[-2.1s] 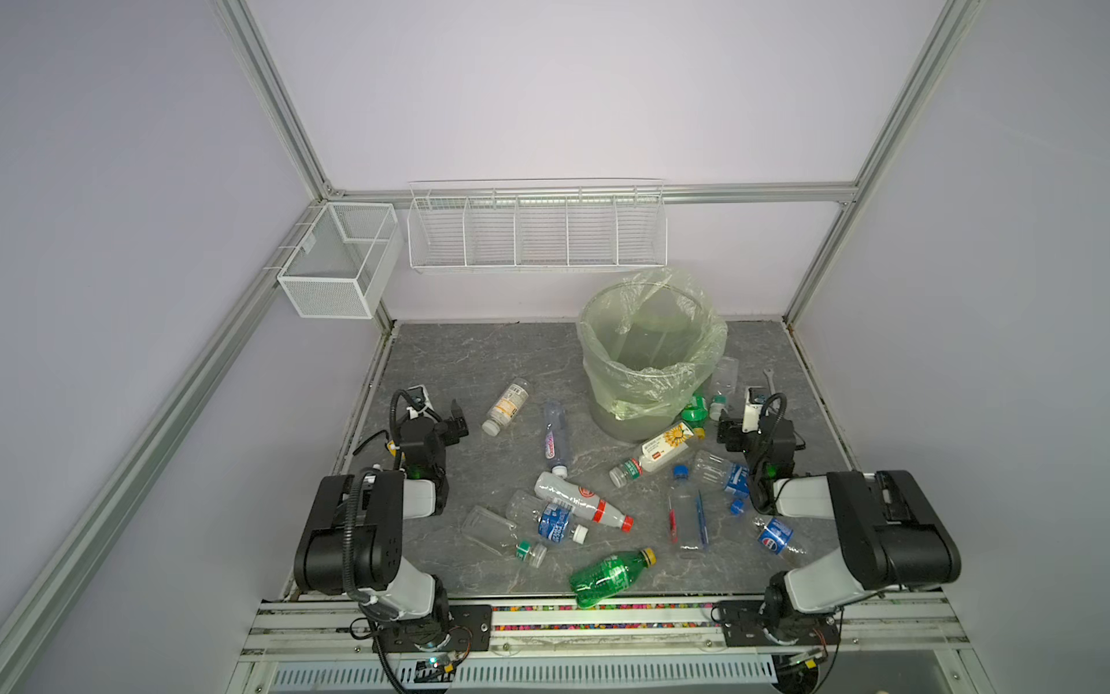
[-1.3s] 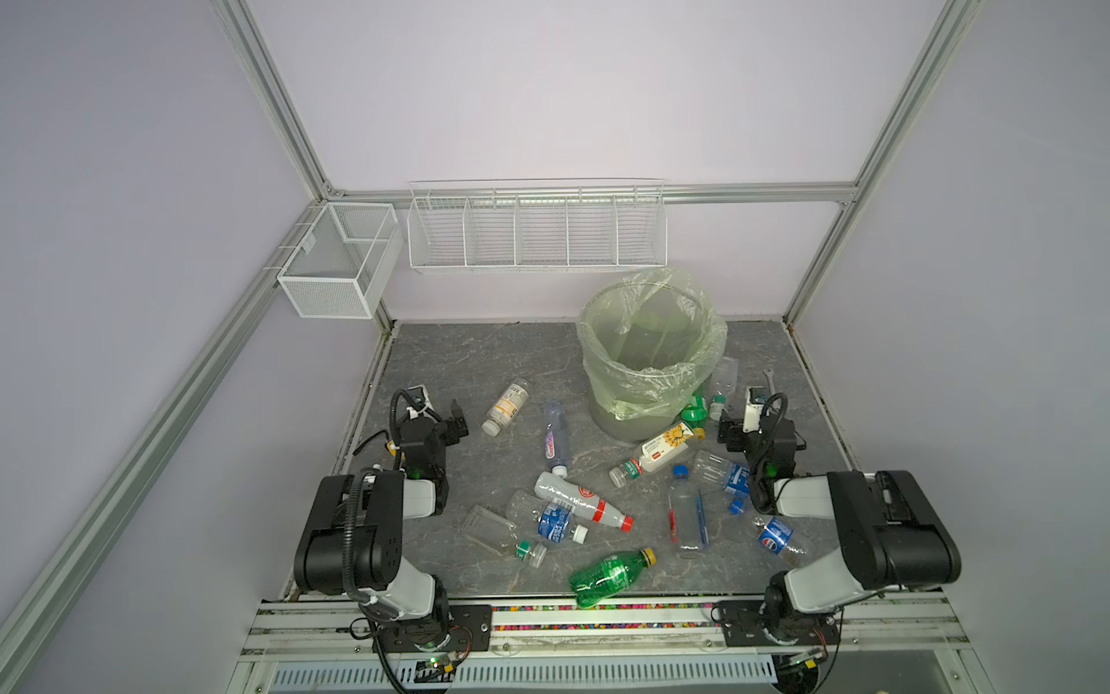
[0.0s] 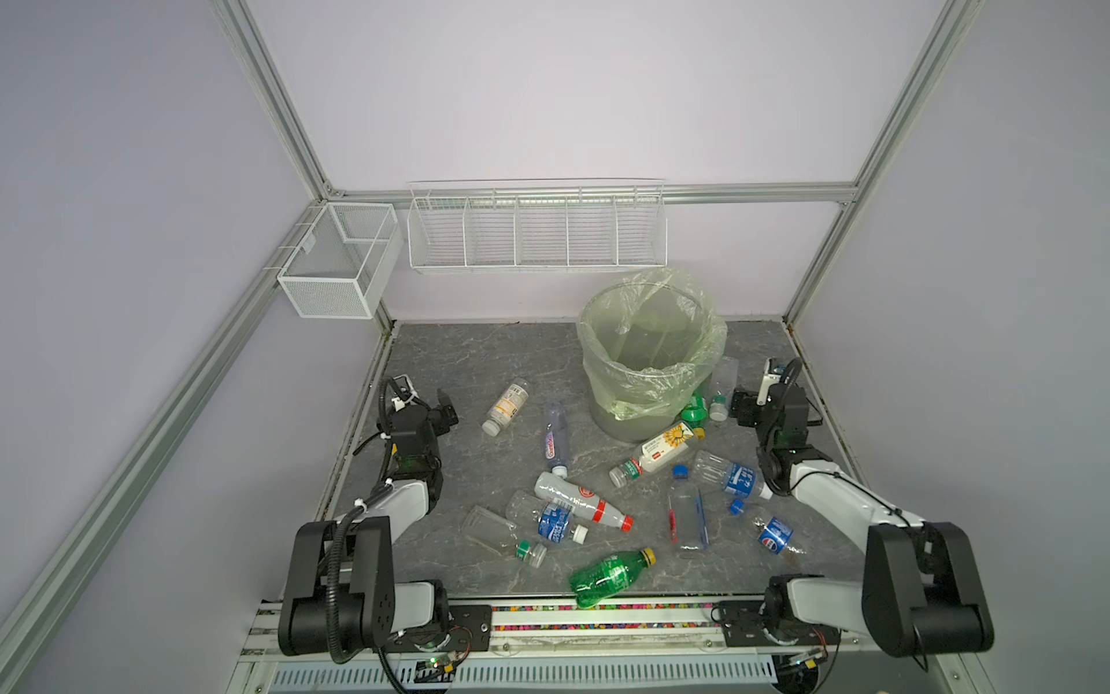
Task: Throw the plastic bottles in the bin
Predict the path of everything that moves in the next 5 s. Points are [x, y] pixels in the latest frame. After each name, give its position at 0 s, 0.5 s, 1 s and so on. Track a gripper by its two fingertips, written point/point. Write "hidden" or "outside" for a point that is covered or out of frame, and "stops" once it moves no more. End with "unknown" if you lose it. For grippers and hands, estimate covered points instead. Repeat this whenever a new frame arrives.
clear bottle with green neck band: [723, 385] [723, 385] [723, 385] [723, 385] [723, 385] [723, 385] [738, 387] [748, 382] [756, 376] [762, 367] [759, 347]
robot's left gripper: [394, 407]/[439, 392] [391, 377]/[432, 353] [425, 404]/[460, 378] [422, 412]/[457, 386] [423, 411]/[457, 383] [426, 413]/[458, 385] stops
robot's right gripper: [739, 387]/[780, 393] [732, 376]/[772, 383] [724, 378]/[761, 387] [712, 375]/[747, 386] [707, 368]/[744, 380] [713, 375]/[737, 383] [728, 382]/[747, 389] [741, 368]/[761, 376] [755, 364]/[777, 372] [756, 353]/[778, 360] [758, 313]/[781, 318]

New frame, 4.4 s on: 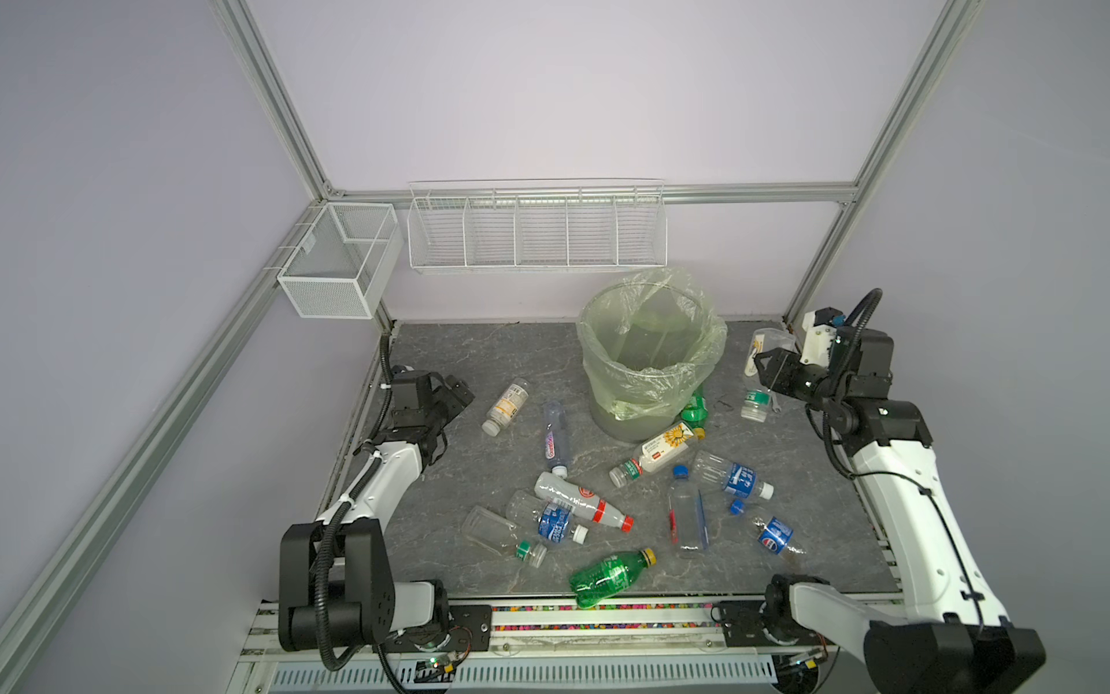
clear bottle with green neck band: [763, 371] [760, 351] [756, 331] [700, 302] hidden hidden hidden hidden hidden hidden hidden
robot's left gripper: [434, 412]/[465, 384] [435, 413]/[465, 384] [435, 413]/[466, 384] [438, 415]/[467, 386] [438, 417]/[468, 388] [439, 418]/[469, 390] [458, 406]/[489, 384] [462, 398]/[498, 380] [482, 381]/[521, 371] [489, 393]/[529, 387] [491, 401]/[530, 397]
robot's right gripper: [756, 357]/[778, 364] [759, 326]/[781, 331] [749, 313]/[770, 317] [688, 289]/[708, 290] [670, 275]/[707, 278] [692, 320]/[729, 325] [724, 351]/[761, 361] [739, 375]/[775, 388] [738, 392]/[773, 407] stops

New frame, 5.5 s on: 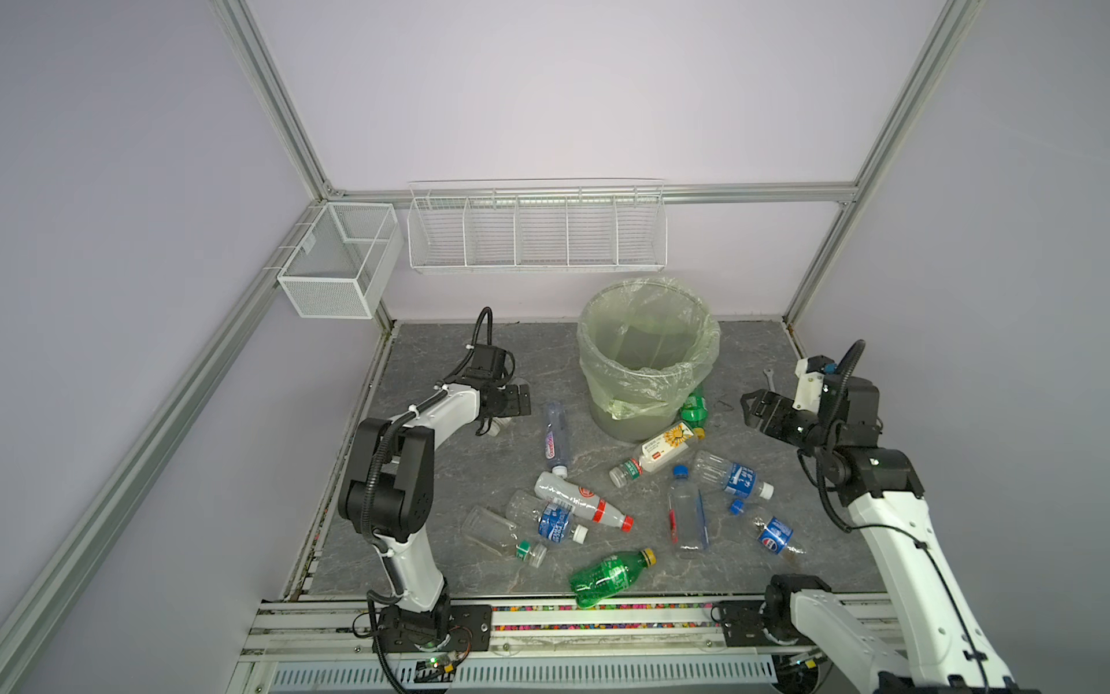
small bottle with cream label: [506, 406] [508, 406] [510, 406] [513, 401] [519, 380] [524, 370] [530, 351] [529, 333] [544, 332] [613, 309] [663, 364]
robot's left gripper: [488, 407]/[528, 404] [493, 413]/[524, 410] [501, 412]/[522, 410] [506, 406]/[527, 403] [510, 388]/[530, 384] [515, 378]/[534, 374] [523, 359]/[540, 354] [524, 339]/[541, 333] [528, 337]/[545, 332] [603, 313]/[624, 309] [600, 292]/[643, 286]

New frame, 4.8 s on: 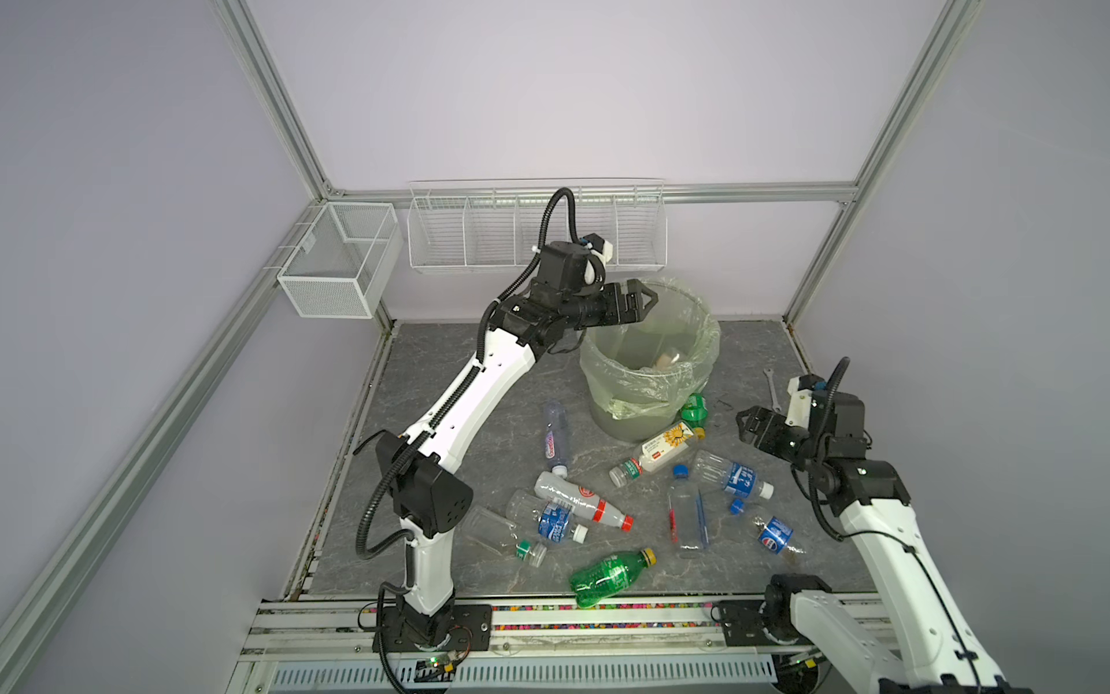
robot's left gripper: [617, 304]/[658, 299] [566, 284]/[609, 276] [537, 327]/[578, 316] [518, 363]/[558, 349] [498, 379]/[537, 362] [491, 392]/[529, 375] [483, 403]/[523, 386] stops
robot's right gripper: [738, 416]/[774, 431] [737, 418]/[773, 432] [734, 424]/[770, 439] [729, 429]/[766, 442] [712, 445]/[748, 457] [690, 475]/[727, 484] [672, 496]/[711, 501] [665, 506]/[706, 509] [656, 514]/[700, 514] [661, 515]/[690, 514] [659, 503]/[688, 503]

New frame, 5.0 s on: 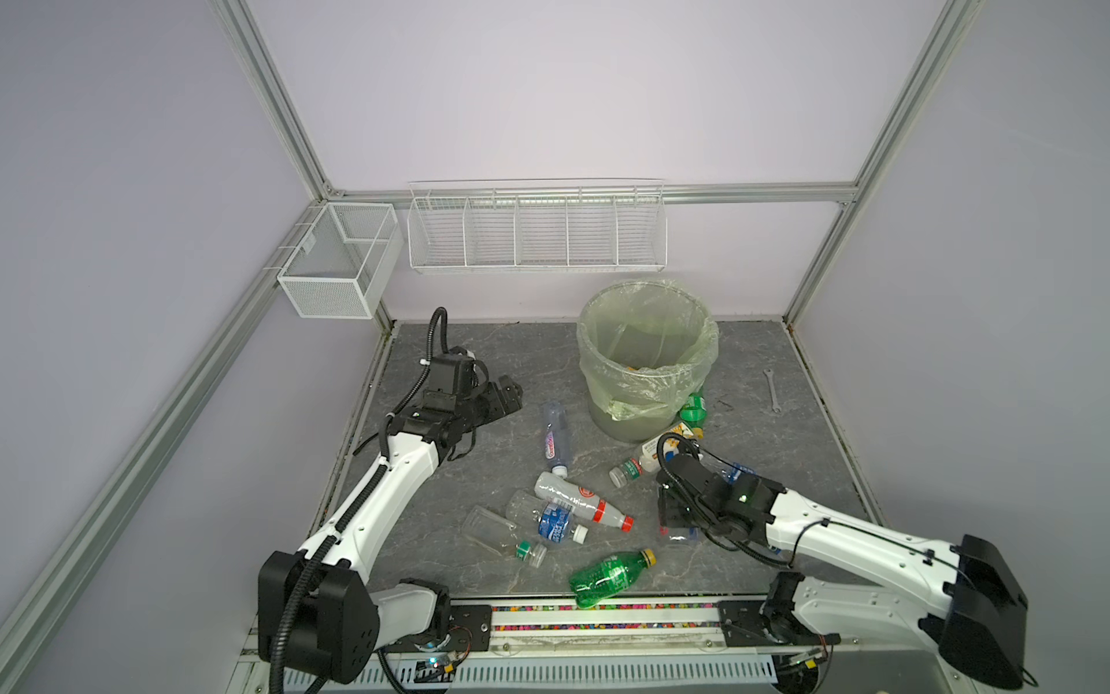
square clear bottle with blue cap: [678, 500] [699, 479] [721, 459] [734, 432] [738, 396] [734, 367] [729, 359] [662, 332] [649, 354] [641, 354] [638, 352]
robot's right gripper: [659, 503]/[688, 503] [678, 490]/[708, 492] [706, 465]/[737, 470] [720, 431]/[751, 436] [721, 398]/[753, 402] [709, 358]/[740, 362] [712, 364]/[742, 369] [655, 296]/[696, 303] [670, 304]/[711, 309] [693, 353]/[734, 360] [721, 367]/[761, 380]

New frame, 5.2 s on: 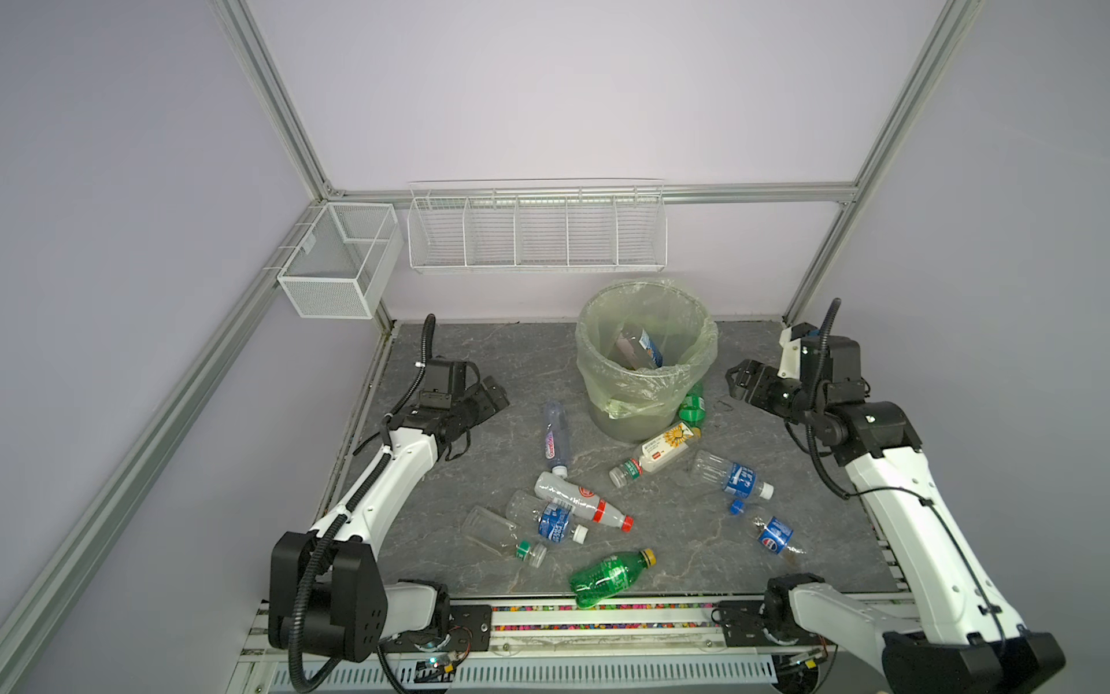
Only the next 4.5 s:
green bottle with yellow cap: [692, 404] [692, 404] [692, 404] [692, 404] [692, 404] [692, 404] [703, 396] [725, 380] [742, 379] [746, 394]
robot's right gripper: [727, 374]/[765, 389] [733, 387]/[768, 405] [718, 394]/[751, 412] [700, 398]/[731, 414] [685, 399]/[716, 415] [682, 399]/[705, 411] [689, 398]/[707, 408] [713, 373]/[733, 384] [726, 373]/[746, 384] [729, 394]/[750, 402]

